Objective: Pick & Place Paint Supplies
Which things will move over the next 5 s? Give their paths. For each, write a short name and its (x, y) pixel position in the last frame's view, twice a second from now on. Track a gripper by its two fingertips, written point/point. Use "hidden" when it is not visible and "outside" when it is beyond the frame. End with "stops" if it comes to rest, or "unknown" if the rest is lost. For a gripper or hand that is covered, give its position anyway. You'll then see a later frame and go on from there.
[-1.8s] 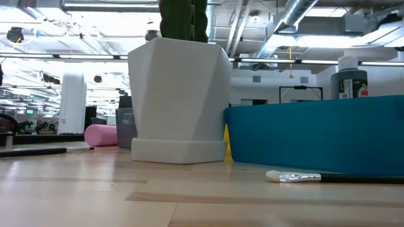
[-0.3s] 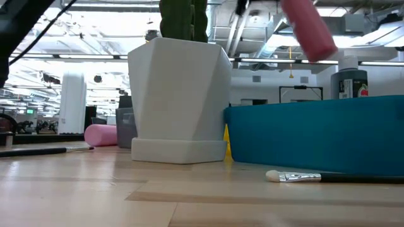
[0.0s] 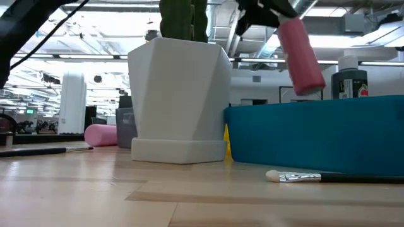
red paint bottle: (299, 52) (289, 84) (292, 95) (291, 101) (286, 108) (290, 108) (294, 107) stops
robot's left gripper: (286, 24)/(291, 15) (282, 54)/(288, 48) (284, 64)/(290, 59) (284, 69)/(290, 64) (279, 78)/(285, 73) (277, 80)/(290, 71) (278, 71)/(291, 59) (256, 59)/(267, 50) (208, 36)/(218, 32) (159, 39)/(169, 37) (128, 47)/(138, 46)

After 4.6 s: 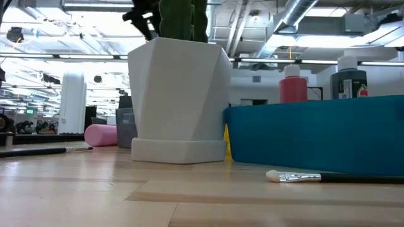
pink paint bottle: (114, 135) (114, 135) (114, 135) (114, 135) (113, 135) (112, 135) (113, 131) (119, 108) (138, 60) (150, 32) (152, 13)
robot's left gripper: (151, 41)/(160, 40) (122, 52)/(133, 51) (93, 109)/(108, 106) (91, 127)/(109, 123) (89, 137)/(107, 134) (88, 144)/(104, 143) (92, 140)/(104, 138) (99, 119)/(110, 115) (124, 72)/(131, 65) (138, 44)/(142, 35) (139, 30)/(139, 16)

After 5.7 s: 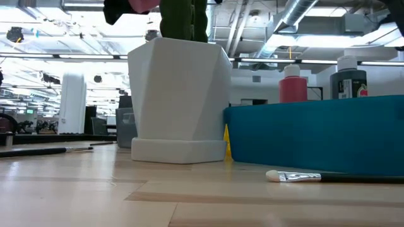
pink paint bottle: (157, 0) (159, 0) (160, 0) (160, 0) (173, 0) hidden hidden (281, 0) (302, 17) (328, 49) (315, 67)
robot's left gripper: (149, 11)/outside (152, 5)/outside (152, 5)/outside (153, 6)/outside (133, 18)/outside (121, 20)/(122, 3) (121, 20)/(123, 4) (121, 20)/(123, 3) (121, 19)/(123, 2) (122, 21)/(124, 4) (127, 24)/(129, 8)
robot's right gripper: outside outside outside outside outside outside outside outside outside (315, 11)/(315, 19) (308, 26)/(308, 33)

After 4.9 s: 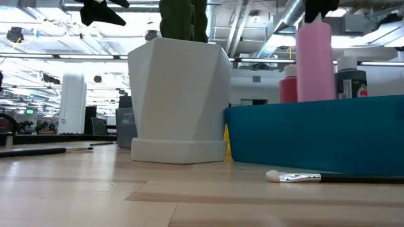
pink paint bottle: (315, 65) (316, 77) (314, 83) (314, 88) (316, 92) (315, 93) (315, 94) (317, 98) (318, 101) (319, 104) (319, 107)
robot's right gripper: (307, 25)/(308, 32) (313, 35)/(314, 41) (308, 41)/(307, 47) (305, 40)/(304, 46) (310, 51)/(307, 56) (308, 50)/(304, 54) (313, 49)/(306, 53) (323, 60)/(315, 64) (318, 58)/(311, 62) stops

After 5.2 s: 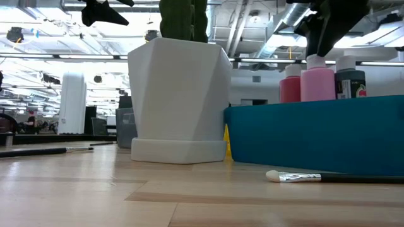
robot's left gripper: (129, 23)/(133, 6) (129, 24)/(133, 6) (134, 16)/outside (137, 9)/outside (139, 5)/outside (134, 8)/outside (140, 9)/outside (142, 14)/(149, 5) (154, 22)/(161, 13) (156, 17)/(164, 8) (156, 18)/(164, 9)
robot's right gripper: (320, 56)/(309, 62) (311, 16)/(302, 29) outside outside outside/(303, 2) outside (280, 17)/(286, 22) (265, 28)/(269, 33) (257, 48)/(260, 52) (252, 81)/(253, 85) (259, 106)/(261, 111)

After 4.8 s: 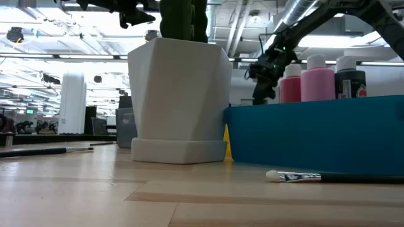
robot's left gripper: (156, 18)/(164, 9) (157, 17)/(164, 8) (151, 6)/outside (153, 4)/outside (153, 2)/outside (152, 3)/outside outside stops
robot's right gripper: (253, 97)/(255, 102) (259, 113)/(261, 117) (260, 124)/(259, 126) (259, 133)/(257, 133) (259, 137)/(257, 137) (259, 137)/(257, 137) (258, 137)/(256, 137) (260, 146)/(258, 146) (258, 147)/(258, 147) (262, 145)/(262, 145) (261, 121)/(261, 121)

